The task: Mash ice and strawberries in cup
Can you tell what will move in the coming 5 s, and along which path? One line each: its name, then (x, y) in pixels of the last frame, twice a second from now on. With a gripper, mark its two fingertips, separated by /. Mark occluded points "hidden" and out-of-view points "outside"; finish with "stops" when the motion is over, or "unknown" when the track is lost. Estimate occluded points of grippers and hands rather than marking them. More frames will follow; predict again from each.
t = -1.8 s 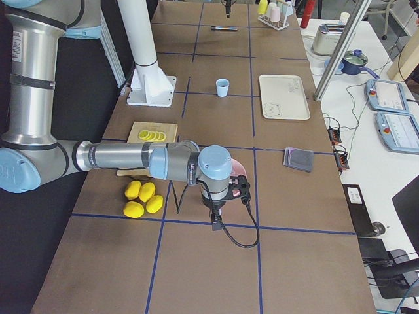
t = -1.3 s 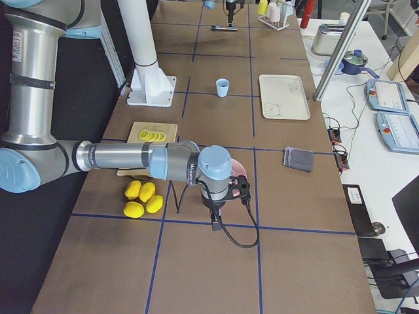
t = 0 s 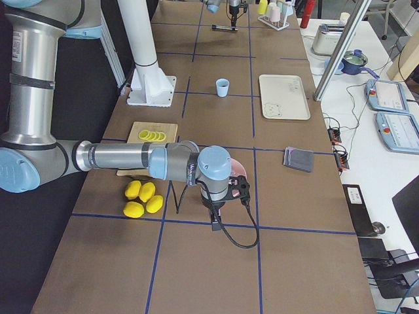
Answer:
metal muddler with black tip: (225, 28) (244, 28) (246, 40) (240, 49) (233, 56) (226, 63) (223, 68) (221, 73) (224, 71) (228, 68) (230, 66)
robot's left gripper: (238, 29)/(238, 30) (257, 27)/(254, 28) (255, 36)/(251, 37) (250, 42)/(244, 43) (235, 43)/(230, 44) (229, 50)/(224, 51) (227, 58)/(222, 58) (223, 62)/(218, 63) (223, 64)/(218, 64) (231, 58)/(226, 59) (237, 55)/(233, 55)

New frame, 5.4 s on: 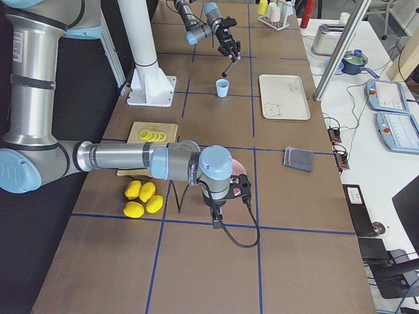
metal muddler with black tip: (231, 67) (228, 59) (226, 52) (224, 42) (224, 30) (223, 18) (223, 23) (223, 28) stops
robot's left gripper: (239, 59)/(235, 60) (237, 57)/(234, 59) (233, 55)/(230, 57) (239, 40)/(237, 43) (238, 23)/(237, 26) (234, 19)/(233, 22) (233, 24)/(233, 27) (233, 26)/(233, 29) (233, 23)/(231, 29) (236, 1)/(234, 7) outside

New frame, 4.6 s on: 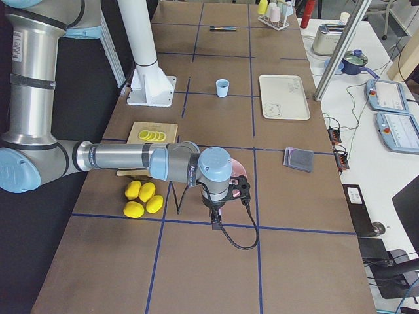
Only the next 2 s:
robot's left gripper: outside/(234, 2) outside outside outside outside

